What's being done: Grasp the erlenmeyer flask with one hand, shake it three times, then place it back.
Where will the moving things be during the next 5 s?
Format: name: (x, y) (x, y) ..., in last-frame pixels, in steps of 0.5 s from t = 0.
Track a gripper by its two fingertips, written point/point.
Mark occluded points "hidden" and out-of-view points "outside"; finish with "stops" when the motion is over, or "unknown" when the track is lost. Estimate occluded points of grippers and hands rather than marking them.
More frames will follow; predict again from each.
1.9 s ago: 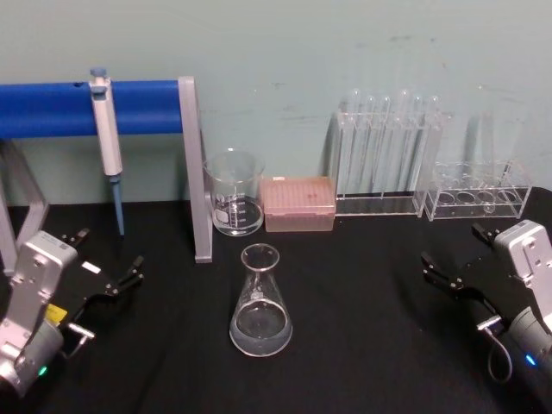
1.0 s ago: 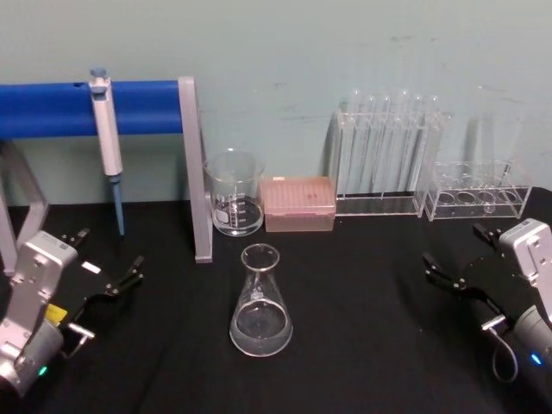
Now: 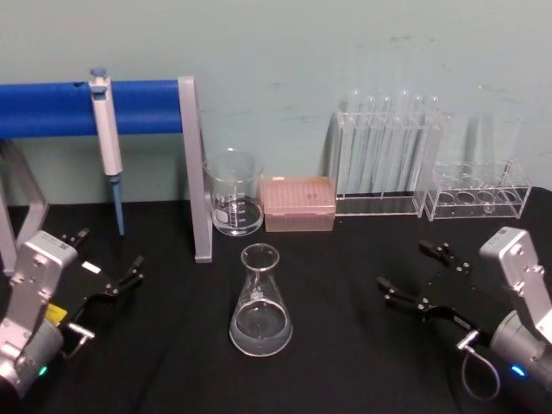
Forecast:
robot's right gripper: (382, 280)/(422, 244) (345, 290)/(380, 249) (318, 296)/(349, 252) (296, 300)/(326, 254) (278, 300)/(306, 253) (261, 297)/(289, 252) (246, 294)/(275, 251) (238, 293)/(266, 251) (234, 291)/(263, 250) (234, 290)/(263, 249) (236, 286)/(260, 253)

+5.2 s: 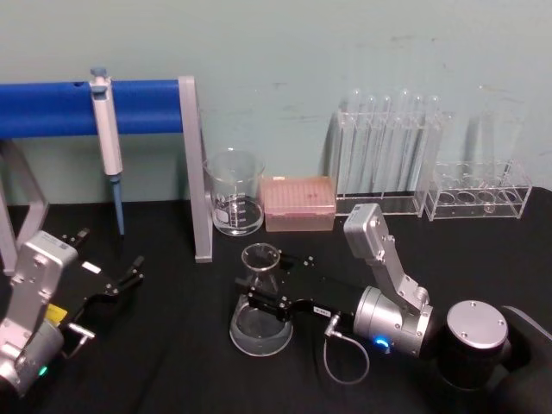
glass erlenmeyer flask: (260, 302) (259, 295) (258, 287) (264, 269) (282, 246) (292, 244) (287, 249) (260, 267) (254, 275) (288, 257) (341, 245)
robot's right gripper: (239, 281)/(257, 256) (241, 278)/(255, 259) (242, 275)/(256, 256) (244, 237)/(260, 220) (269, 212)/(288, 197) (281, 214)/(302, 200) (274, 218)/(294, 203) (238, 241)/(257, 221) (227, 252)/(245, 231) (260, 231)/(281, 214) (333, 207)/(358, 195)

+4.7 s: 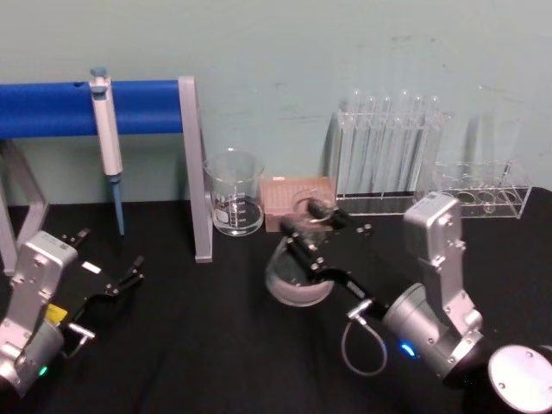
glass erlenmeyer flask: (302, 250) (367, 242) (377, 241) (329, 251) (291, 267) (258, 285) (278, 269) (339, 244) (334, 245) (330, 247) (303, 253)
robot's right gripper: (286, 220)/(309, 204) (362, 205)/(387, 196) (375, 205)/(401, 197) (314, 219)/(337, 205) (254, 245)/(274, 226) (232, 260)/(251, 239) (255, 240)/(276, 222) (322, 212)/(345, 199) (366, 206)/(391, 196) (349, 208)/(373, 196) (281, 224)/(303, 208)

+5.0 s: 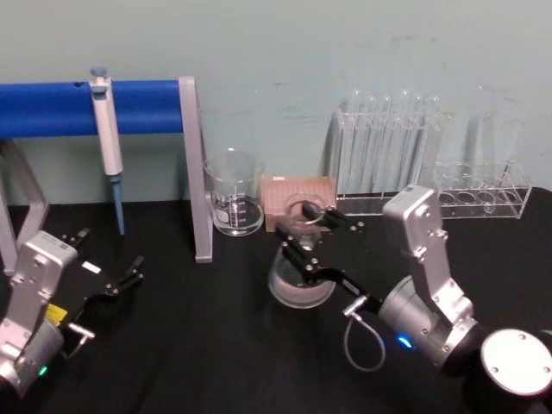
glass erlenmeyer flask: (303, 253) (270, 263) (267, 265) (269, 268) (271, 273) (269, 285) (265, 294) (263, 299) stops
robot's right gripper: (281, 224)/(303, 208) (248, 236)/(268, 217) (244, 237)/(263, 219) (247, 238)/(266, 219) (249, 247)/(267, 229) (247, 260)/(264, 243) (242, 271)/(259, 253) (240, 276)/(257, 258) (241, 279)/(257, 261) (241, 279)/(257, 262) (236, 288)/(261, 261)

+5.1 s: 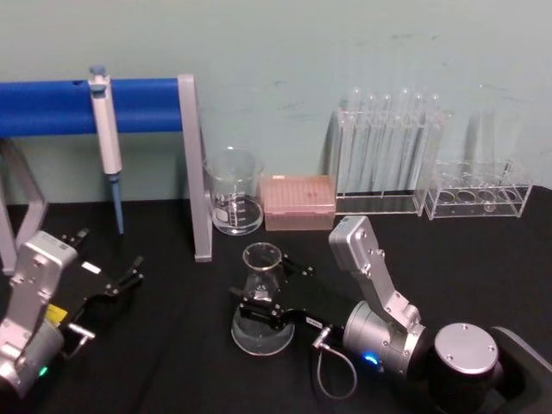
robot's right gripper: (235, 290)/(263, 259) (232, 293)/(267, 255) (232, 292)/(267, 254) (243, 293)/(278, 254) (274, 295)/(310, 258) (335, 253)/(380, 227) (349, 235)/(396, 217) (348, 241)/(394, 224) stops

